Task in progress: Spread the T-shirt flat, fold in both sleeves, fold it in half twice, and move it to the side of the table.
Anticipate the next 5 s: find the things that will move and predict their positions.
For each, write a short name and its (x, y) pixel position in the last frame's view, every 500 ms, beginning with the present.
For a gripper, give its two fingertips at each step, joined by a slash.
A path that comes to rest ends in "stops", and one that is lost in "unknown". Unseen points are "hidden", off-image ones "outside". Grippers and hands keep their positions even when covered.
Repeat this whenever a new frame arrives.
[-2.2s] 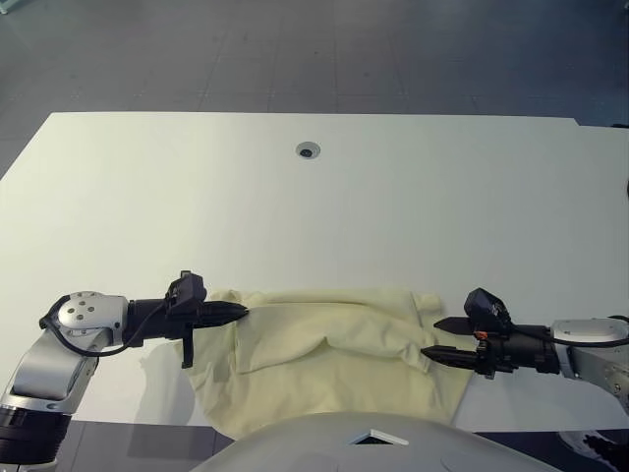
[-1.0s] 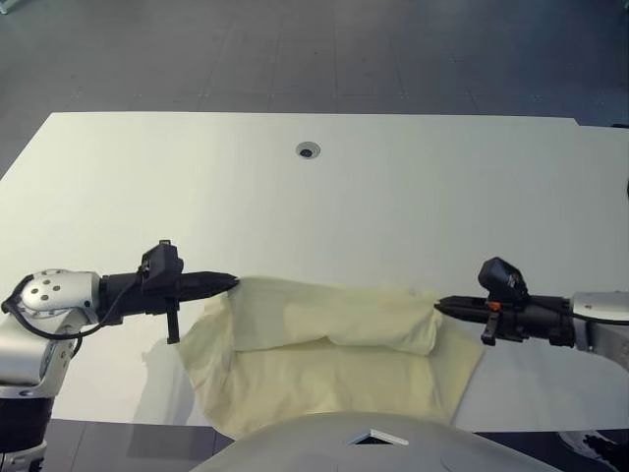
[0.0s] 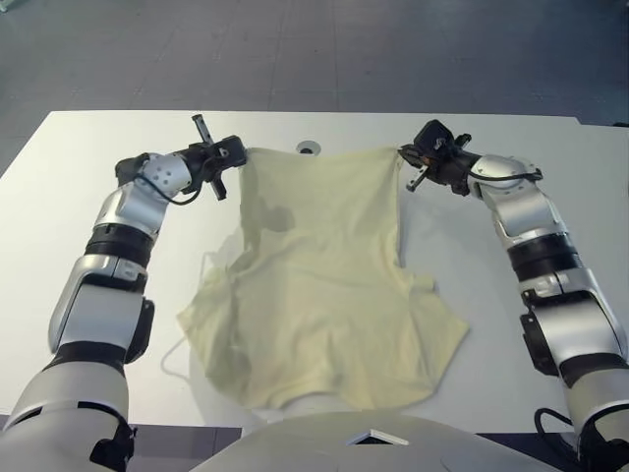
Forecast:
pale yellow T-shirt: (323, 289) (324, 288) (325, 288) (324, 292) (322, 304) (321, 310) (323, 305) (325, 300) stops
left gripper: (246, 150)/(247, 154) (231, 170)/(243, 188) (217, 190)/(239, 222) (205, 201)/(234, 243) (197, 199)/(227, 245) (205, 193)/(233, 241) (239, 183)/(259, 230) (273, 172)/(284, 219) (263, 150)/(275, 201) (207, 138)/(245, 193) (188, 254)/(218, 281)
right gripper: (400, 147)/(398, 151) (419, 166)/(404, 182) (439, 185)/(409, 212) (449, 208)/(413, 243) (446, 237)/(415, 277) (442, 252)/(413, 294) (438, 249)/(406, 288) (433, 246)/(399, 282) (440, 239)/(403, 274) (445, 243)/(405, 276) (467, 276)/(426, 292)

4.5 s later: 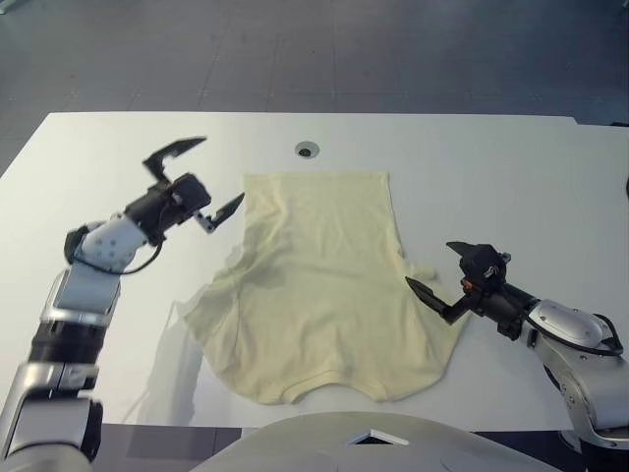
left gripper: (207, 138)/(245, 193) (188, 254)/(218, 281) (183, 316)/(202, 324) (190, 318)/(205, 324) (196, 319)/(208, 324) (202, 309)/(208, 312) (231, 300)/(235, 302) (269, 301)/(273, 304) (295, 301)/(300, 309) (258, 258)/(280, 285) (246, 279)/(260, 322)
right gripper: (445, 243)/(405, 276) (467, 276)/(426, 292) (470, 308)/(440, 313) (464, 310)/(442, 314) (458, 312)/(443, 315) (452, 308)/(444, 309) (434, 298)/(427, 300) (400, 296)/(393, 298) (375, 301)/(370, 305) (400, 271)/(378, 287) (414, 286)/(400, 322)

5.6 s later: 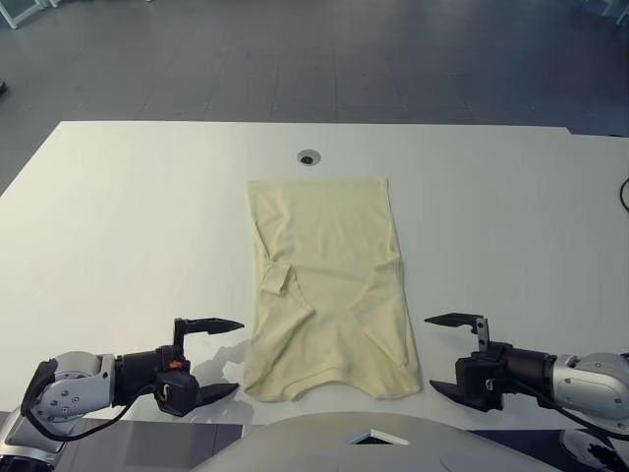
pale yellow T-shirt: (327, 292) (327, 292) (327, 292) (327, 292) (327, 292) (327, 292) (327, 294) (330, 305) (330, 317) (330, 320) (330, 324)
left gripper: (245, 325)/(240, 385) (258, 328)/(250, 389) (262, 322)/(255, 374) (264, 345)/(257, 373) (264, 351)/(258, 365) (263, 355)/(259, 360) (264, 356)/(260, 361) (263, 358)/(258, 364) (257, 368)/(252, 374) (252, 361)/(248, 367) (248, 348)/(245, 355)
right gripper: (425, 320)/(429, 382) (403, 323)/(411, 385) (398, 327)/(408, 390) (400, 341)/(407, 396) (402, 357)/(408, 387) (404, 372)/(408, 380) (402, 371)/(407, 376) (413, 379)/(418, 385) (426, 382)/(431, 389) (436, 365)/(440, 373) (445, 356)/(449, 366)

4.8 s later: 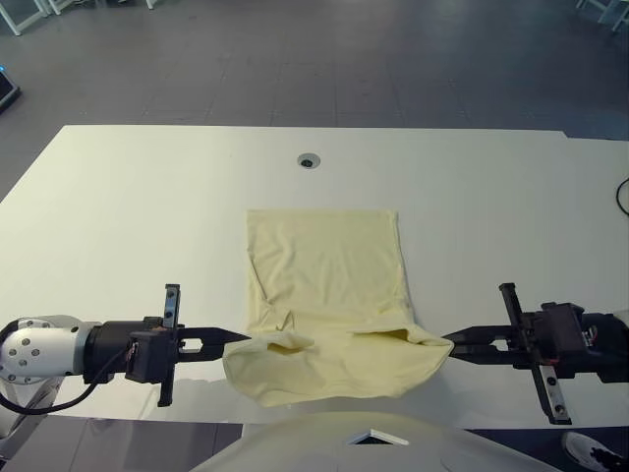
pale yellow T-shirt: (330, 315) (330, 337) (329, 331) (328, 324) (328, 304) (326, 283) (324, 266) (320, 262) (320, 262) (319, 265) (309, 281)
left gripper: (252, 338)/(249, 344) (244, 363)/(240, 372) (248, 354)/(244, 361) (252, 344)/(249, 350) (257, 271)/(256, 278) (260, 250)/(259, 256) (260, 237)/(262, 242) (245, 209)/(259, 221) (263, 225)/(273, 250) (277, 280)/(281, 301) (268, 319)/(271, 331)
right gripper: (440, 338)/(443, 348) (453, 383)/(457, 392) (438, 354)/(440, 362) (423, 324)/(424, 332) (403, 255)/(404, 263) (390, 231)/(389, 237) (382, 212)/(379, 216) (399, 174)/(385, 181) (381, 193)/(370, 203) (367, 221)/(363, 227) (370, 218)/(367, 221)

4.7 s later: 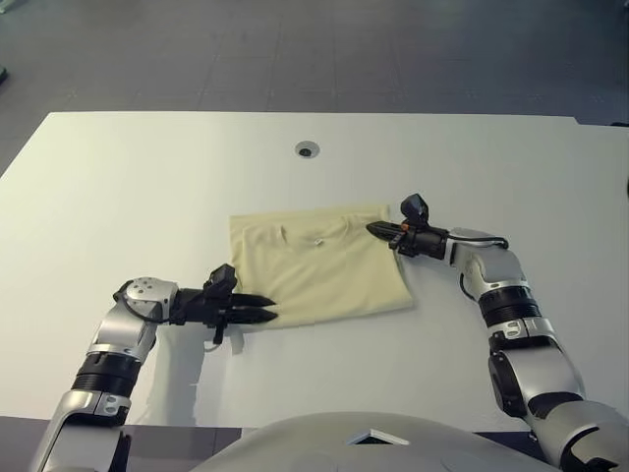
pale yellow T-shirt: (317, 266) (304, 290) (304, 290) (305, 288) (306, 287) (307, 285) (306, 285) (306, 284) (314, 276) (327, 289) (334, 296)
left gripper: (276, 303)/(278, 316) (262, 329)/(266, 341) (255, 286)/(252, 318) (258, 256)/(261, 294) (261, 226)/(271, 271) (260, 212)/(275, 264) (248, 253)/(255, 308) (244, 257)/(246, 312) (258, 225)/(246, 273) (294, 216)/(269, 251) (329, 204)/(301, 228)
right gripper: (369, 224)/(366, 227) (371, 214)/(368, 217) (381, 242)/(379, 245) (377, 255)/(375, 258) (374, 268)/(372, 272) (370, 269)/(368, 273) (370, 235)/(368, 238) (370, 242)/(368, 245) (384, 265)/(382, 269) (386, 316)/(384, 319) (371, 331)/(369, 335)

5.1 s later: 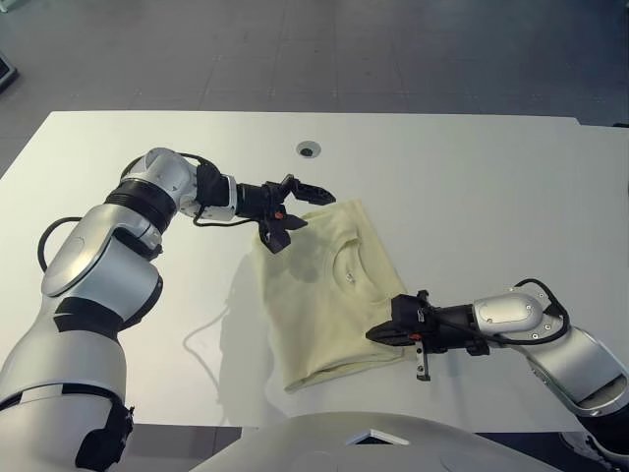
pale yellow T-shirt: (335, 297) (335, 297) (335, 297) (334, 297) (334, 297) (334, 298) (332, 298) (331, 298) (344, 318) (341, 316) (338, 315)
left gripper: (336, 201)/(308, 223) (303, 178)/(301, 230) (274, 313)/(266, 377) (283, 311)/(276, 371) (292, 311)/(286, 369) (298, 322)/(292, 374) (301, 343)/(294, 380) (298, 360)/(294, 367) (276, 360)/(273, 366) (270, 352)/(267, 360) (263, 345)/(260, 353)
right gripper: (368, 331)/(366, 336) (390, 288)/(386, 314) (436, 295)/(437, 345) (419, 291)/(427, 344) (400, 292)/(414, 346) (386, 304)/(402, 350) (378, 321)/(396, 350) (384, 340)/(390, 345) (379, 390)/(386, 398) (385, 369)/(390, 378) (390, 348)/(393, 358)

